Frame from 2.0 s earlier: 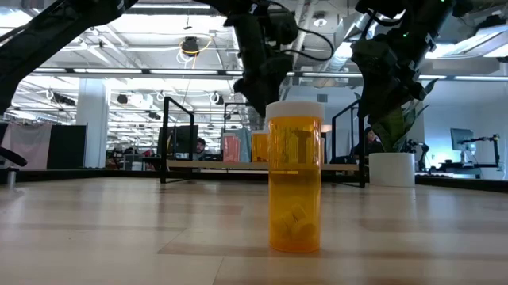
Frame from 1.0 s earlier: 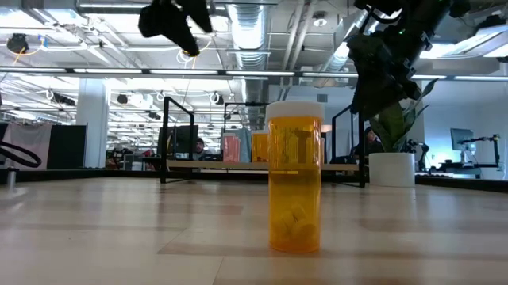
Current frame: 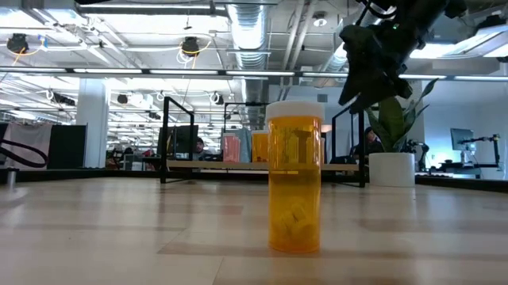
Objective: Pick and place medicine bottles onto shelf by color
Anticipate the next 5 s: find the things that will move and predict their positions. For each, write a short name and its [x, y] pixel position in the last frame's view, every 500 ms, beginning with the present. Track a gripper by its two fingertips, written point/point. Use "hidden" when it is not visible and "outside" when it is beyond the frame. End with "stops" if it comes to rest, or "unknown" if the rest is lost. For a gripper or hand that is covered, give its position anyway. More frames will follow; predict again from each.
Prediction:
pale green pill bottle: hidden hidden hidden hidden hidden hidden hidden hidden hidden [325, 112] [308, 128]
robot's left gripper: outside outside [173, 8]/outside [171, 7]/outside [168, 6]/outside [169, 7]/outside [168, 7]/outside [165, 16]/outside [186, 61]/[203, 38] [181, 95]/[192, 85] [161, 98]/[167, 95]
robot's right gripper: [339, 106]/[351, 115] [338, 92]/[349, 109] outside outside outside outside outside outside [367, 74]/[365, 86] [332, 113]/[331, 114] [304, 121]/[304, 121]

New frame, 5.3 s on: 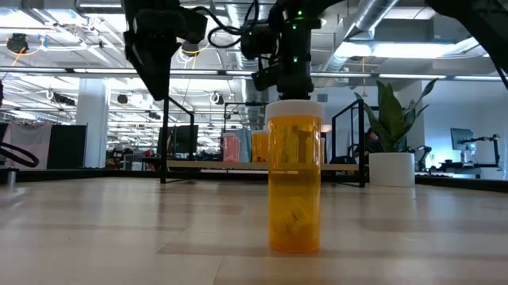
pale green pill bottle: [297, 138] [296, 141] [295, 143] [295, 144] [295, 145] stops
robot's left gripper: [160, 100]/[165, 99] [165, 103]/[172, 103] [165, 103]/[173, 102] [165, 103]/[173, 102] [165, 103]/[174, 102] [172, 103]/[182, 101] stops
robot's right gripper: [297, 133]/[297, 132] [303, 139]/[302, 137] [302, 139]/[301, 138] [296, 140]/[296, 138] [316, 145]/[314, 144] [309, 145]/[308, 144] [306, 145]/[304, 143] [304, 145]/[303, 143] [302, 145]/[301, 144] [297, 145]/[296, 144] [290, 145]/[290, 143]

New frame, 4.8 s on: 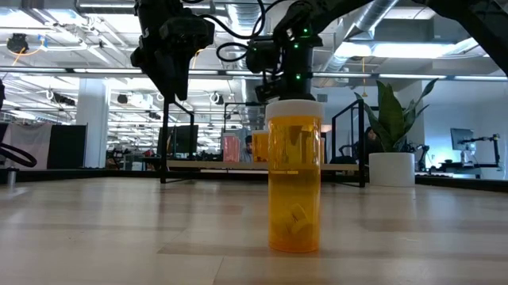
robot's left gripper: [173, 103]/[183, 101] [173, 103]/[183, 101] [172, 103]/[182, 100] [176, 103]/[186, 99] [176, 103]/[186, 99] [177, 102]/[187, 97] [204, 87]/[214, 77] [247, 58]/[265, 27] [320, 9]/outside [310, 58]/outside [289, 80]/[333, 41]
robot's right gripper: [295, 145]/[294, 143] [290, 145]/[290, 143] [292, 145]/[292, 143] [292, 145]/[292, 143] [295, 145]/[294, 142] [290, 104]/[292, 104] [330, 50]/[334, 55] [415, 23]/[413, 36] outside outside outside

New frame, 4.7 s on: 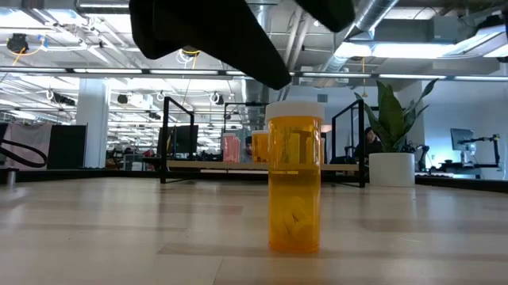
orange pill bottle with white cap: [294, 177] [294, 177] [268, 176] [303, 151] [339, 127] [348, 115] [340, 111] [332, 107] [331, 115] [330, 123] [329, 131]
robot's left gripper: [288, 79]/[337, 30] [285, 100]/[328, 69] [285, 155]/[335, 140] [299, 156]/[320, 148] [337, 131]/[366, 118] [399, 78]/[416, 68] [371, 79]/[378, 76] [345, 100]/[349, 99] [335, 110]/[336, 111] [344, 104]/[344, 105] [341, 124]/[342, 125]
robot's right gripper: outside outside outside outside outside outside [460, 139]/[454, 144] [457, 143]/[458, 153] stops

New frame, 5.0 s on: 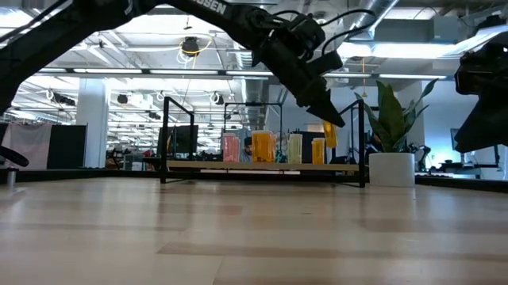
orange pill bottle with white cap: [329, 131] [327, 138] [324, 143] [323, 146] stops
robot's left gripper: [341, 124]/[342, 125] [342, 136]/[343, 137] [335, 135]/[337, 136] [334, 139]/[336, 139] [335, 140]/[337, 141] [337, 139]/[339, 139] [336, 140]/[339, 140] [336, 142]/[339, 142] [335, 142]/[338, 142] [335, 142]/[338, 142] [338, 138]/[343, 137]

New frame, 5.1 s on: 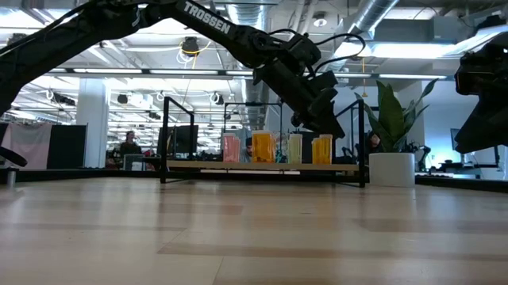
robot's left gripper: [337, 138]/[343, 137] [340, 122]/[347, 120] [312, 78]/[317, 72] [233, 45]/[241, 42] [181, 55]/[187, 43] [157, 81]/[160, 67] [154, 98]/[157, 85] [139, 136]/[144, 128] stops
robot's right gripper: [455, 142]/[457, 153] [455, 143]/[457, 153] [455, 142]/[457, 153] [455, 142]/[457, 153] [455, 142]/[457, 153] [455, 142]/[457, 153] [455, 142]/[457, 153] [455, 142]/[457, 153] [468, 147]/[468, 158] [432, 42]/[421, 55] [395, 46]/[392, 55]

